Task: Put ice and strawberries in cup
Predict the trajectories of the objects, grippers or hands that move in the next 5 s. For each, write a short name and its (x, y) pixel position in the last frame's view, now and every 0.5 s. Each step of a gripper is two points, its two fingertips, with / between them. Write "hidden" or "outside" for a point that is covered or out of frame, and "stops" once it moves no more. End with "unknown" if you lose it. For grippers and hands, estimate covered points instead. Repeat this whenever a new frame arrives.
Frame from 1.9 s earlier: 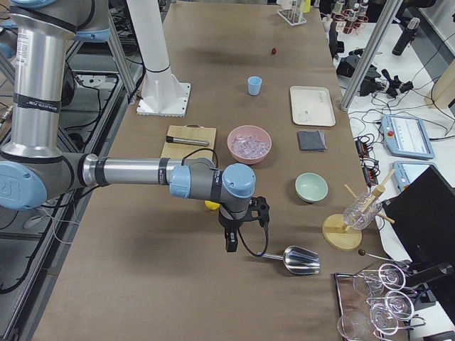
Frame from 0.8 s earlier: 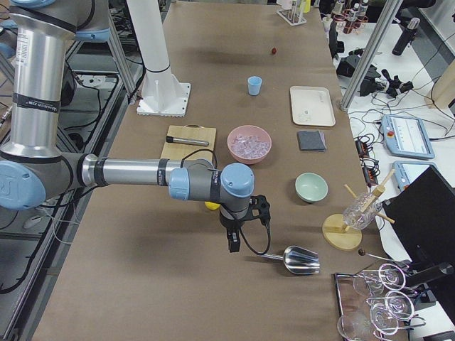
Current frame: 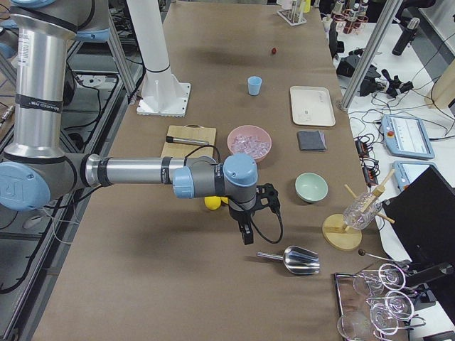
clear ice cube: (238, 153) hidden hidden (238, 153) (238, 153) (238, 153) (238, 153) (238, 153) (238, 152) (239, 150) (241, 142)
robot's left gripper: outside outside (262, 4)/(258, 6) (263, 16)/(259, 19) (264, 17)/(261, 21) stops
robot's right gripper: (240, 216)/(247, 240) (256, 202)/(261, 225) (266, 170)/(267, 191) (266, 148)/(264, 166) (258, 144)/(256, 159) (251, 140)/(249, 153) (242, 140)/(241, 153) (239, 142)/(238, 154) (239, 146)/(238, 154) (240, 148)/(240, 152) (242, 142)/(242, 145)

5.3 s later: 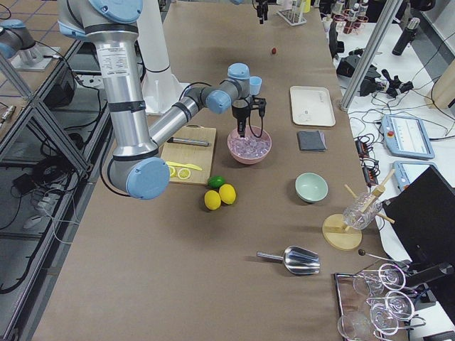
clear ice cube: (242, 137) (249, 109) (255, 82) (255, 78) (255, 75) hidden hidden hidden hidden hidden hidden
robot's right gripper: (247, 122)/(246, 126) (253, 95)/(253, 99) (258, 79)/(257, 82) (261, 73)/(259, 76) (256, 73)/(255, 76) (258, 70)/(252, 79) (260, 90)/(255, 100) (267, 116)/(265, 128) (268, 133)/(268, 145) (264, 138)/(263, 147) (260, 140)/(260, 148)

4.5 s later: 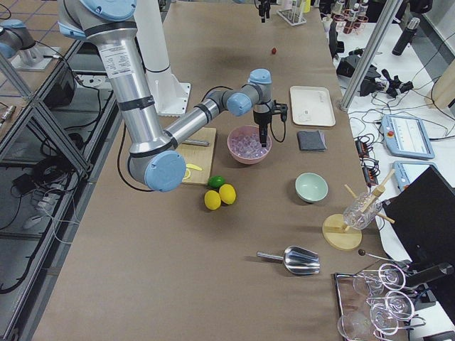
clear ice cube: (261, 147) (261, 147) (261, 147) (259, 135) (256, 113) (252, 91) (254, 82) (255, 76) hidden hidden hidden
robot's right gripper: (263, 138)/(263, 147) (260, 140)/(260, 148) (261, 143)/(260, 148) (263, 140)/(263, 145) (261, 116)/(260, 121) (255, 87)/(253, 91) (257, 75)/(255, 79) (256, 74)/(253, 77) (259, 70)/(252, 80) (268, 89)/(261, 98) (264, 110)/(261, 119)

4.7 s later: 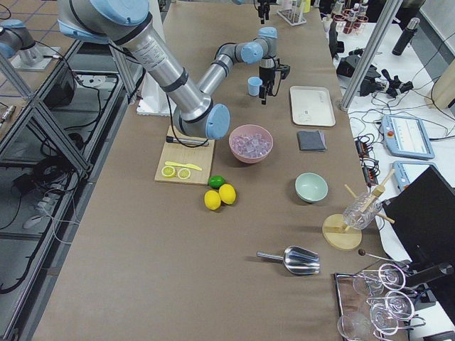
robot's right gripper: (269, 97)/(264, 105) (262, 114)/(260, 125) (258, 124)/(259, 136) (254, 129)/(260, 140) (252, 132)/(257, 143) (251, 136)/(256, 145) (251, 139)/(255, 147) (252, 140)/(255, 146) stops

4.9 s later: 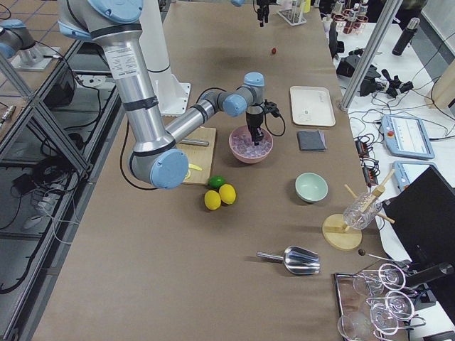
clear ice cube: (258, 145) (257, 122) (255, 100) hidden hidden hidden hidden hidden hidden hidden hidden
robot's left gripper: (266, 23)/(262, 27) (266, 23)/(262, 27) (266, 24)/(262, 28) (266, 24)/(261, 28) (266, 24)/(261, 28) (266, 24)/(261, 28) (267, 24)/(262, 28) (273, 25)/(268, 29) (273, 27)/(269, 31) (274, 28)/(270, 32) (279, 33)/(275, 39)
robot's right gripper: (254, 142)/(256, 145) (258, 129)/(259, 133) (258, 95)/(257, 99) (257, 75)/(255, 79) (257, 74)/(255, 77) (255, 74)/(250, 84) (261, 84)/(255, 95) (268, 113)/(266, 125) (269, 160)/(277, 176) (241, 215)/(248, 238) (227, 229)/(230, 255)

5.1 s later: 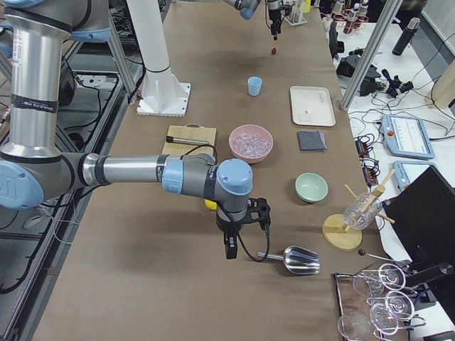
red strawberry: (274, 51) (274, 51) (274, 51) (274, 51) (274, 51) (273, 51) (272, 51) (266, 60) (257, 72) stops
robot's left gripper: (279, 34)/(275, 41) (279, 43)/(275, 50) (278, 45)/(274, 52) (277, 47)/(274, 53) (276, 49)/(273, 54) (277, 48)/(276, 51) (274, 51)/(273, 52) (265, 65)/(265, 65) (260, 77)/(260, 76) stops

